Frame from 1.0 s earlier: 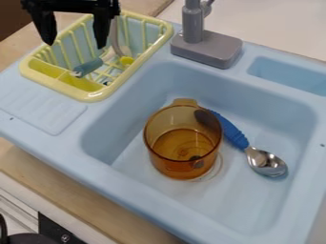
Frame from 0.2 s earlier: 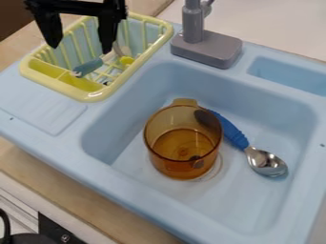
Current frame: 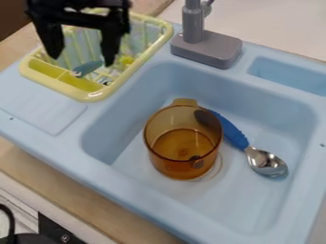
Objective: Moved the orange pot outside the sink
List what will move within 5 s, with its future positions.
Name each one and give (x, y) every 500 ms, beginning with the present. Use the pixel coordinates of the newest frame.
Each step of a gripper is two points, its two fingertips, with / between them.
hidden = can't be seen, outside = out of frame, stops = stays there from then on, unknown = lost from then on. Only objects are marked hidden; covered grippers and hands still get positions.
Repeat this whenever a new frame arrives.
orange transparent pot: (183, 140) (183, 140) (183, 140) (183, 140) (185, 140) (188, 140) (182, 137) (135, 107) (87, 84) (56, 91) (60, 103)
black robot gripper: (55, 59)/(108, 66) (72, 103)/(127, 113) (100, 130)/(154, 137) (122, 139)/(175, 143) (134, 148)/(177, 150) (142, 152)/(165, 154) (135, 145)/(147, 144) (87, 120)/(101, 117) (38, 102)/(51, 97) (5, 111)/(17, 105) (10, 122)/(23, 117)

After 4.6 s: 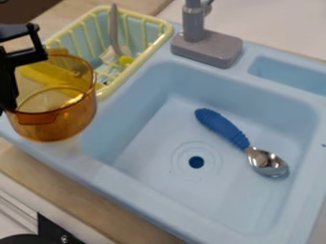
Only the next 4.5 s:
orange transparent pot: (51, 96) (62, 104) (66, 110) (62, 110) stops
black robot gripper: (0, 116)/(12, 111) (12, 124)/(25, 118) (13, 127)/(34, 120) (0, 122)/(37, 111) (0, 106)/(45, 93) (0, 84)/(59, 69) (22, 65)/(83, 52) (45, 53)/(104, 48) (84, 53)/(144, 57) (108, 66)/(169, 73)

